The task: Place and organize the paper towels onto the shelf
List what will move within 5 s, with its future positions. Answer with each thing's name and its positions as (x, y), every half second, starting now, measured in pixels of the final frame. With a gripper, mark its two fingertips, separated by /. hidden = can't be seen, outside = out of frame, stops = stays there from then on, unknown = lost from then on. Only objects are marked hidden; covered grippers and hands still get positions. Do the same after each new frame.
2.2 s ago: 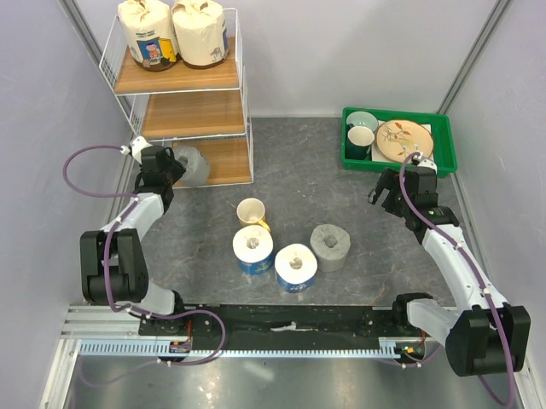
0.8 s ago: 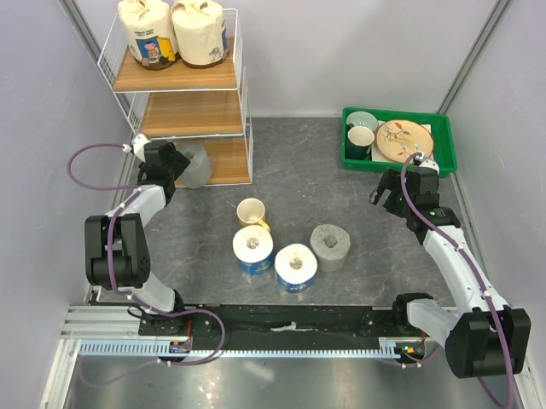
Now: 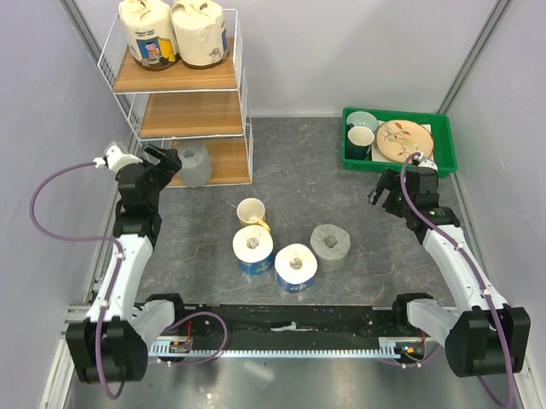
gray wrapped paper roll: (330, 247) (330, 247) (330, 247) (330, 247) (330, 247) (329, 247) (313, 222) (226, 185) (205, 193) (217, 181) (221, 172)
robot's left gripper: (156, 168)/(174, 150) (205, 199)/(228, 194) (278, 219)/(304, 228) (303, 215)/(327, 227) (311, 228)/(330, 242) (321, 231)/(329, 237) (311, 203)/(317, 206) (200, 186)/(206, 184) (186, 195)/(192, 192) (199, 182)/(204, 179) (206, 174)/(211, 171)

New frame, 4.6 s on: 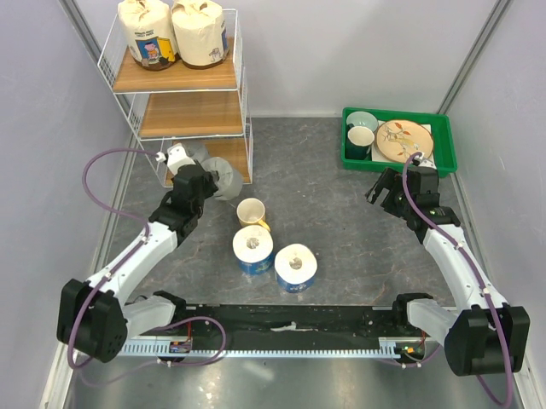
gray wrapped paper roll: (222, 178) (221, 170) (219, 168) (221, 165) stops
robot's left gripper: (204, 178)/(209, 176) (204, 171)/(209, 168) (204, 169)/(209, 166) (207, 165)/(212, 163) (205, 162)/(210, 159) (201, 159)/(215, 151) (197, 153)/(212, 143) (194, 171)/(215, 163) (220, 218)/(239, 214) (232, 243)/(251, 242) (230, 242)/(251, 243)

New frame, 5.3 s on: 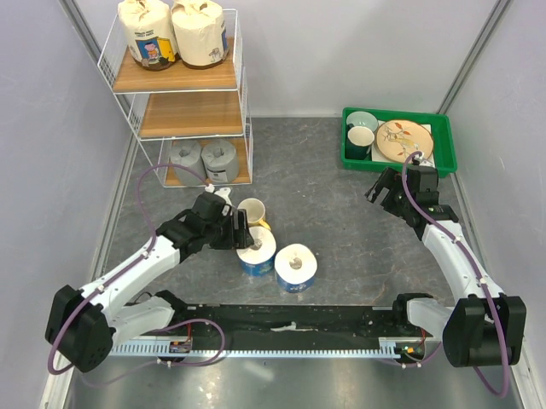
blue and white paper roll: (256, 251) (256, 244) (260, 215) (224, 165) (206, 135) (195, 125) (178, 118) (178, 113) (174, 110) stops
robot's left gripper: (231, 242)/(252, 242) (242, 242)/(253, 242) (239, 209)/(250, 210) (200, 162)/(214, 161) (186, 134)/(200, 131) (172, 128)/(185, 124) (157, 117)/(169, 112) (156, 112)/(167, 106) (151, 112)/(162, 105) (150, 111)/(162, 104) (150, 110)/(165, 101)

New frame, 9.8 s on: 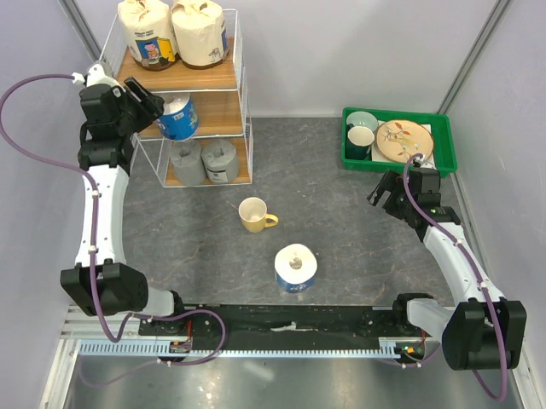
robot's left gripper: (145, 111)/(161, 100) (134, 113)/(156, 103) (155, 137)/(180, 129) (156, 140)/(184, 134) (156, 138)/(184, 131) (156, 126)/(183, 120) (157, 121)/(184, 115) (157, 118)/(182, 111) (158, 115)/(183, 109) (156, 115)/(181, 107) (203, 150)/(229, 146)

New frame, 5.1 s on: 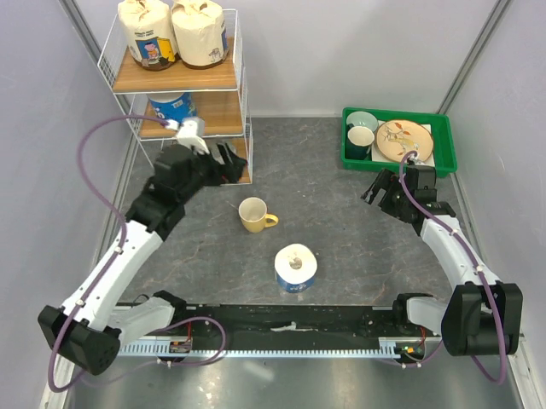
blue and white paper roll: (295, 268) (295, 268) (295, 268) (296, 268) (295, 268) (295, 268) (298, 265) (293, 222) (245, 150) (227, 134) (213, 127)
robot's left gripper: (219, 162)/(245, 161) (264, 224)/(288, 230) (269, 251)/(293, 260) (272, 255)/(296, 265) (272, 253)/(296, 263) (275, 255)/(294, 263) (282, 256)/(295, 261) (285, 222)/(298, 227) (219, 146)/(234, 146) (200, 125)/(216, 124) (189, 126)/(205, 124)

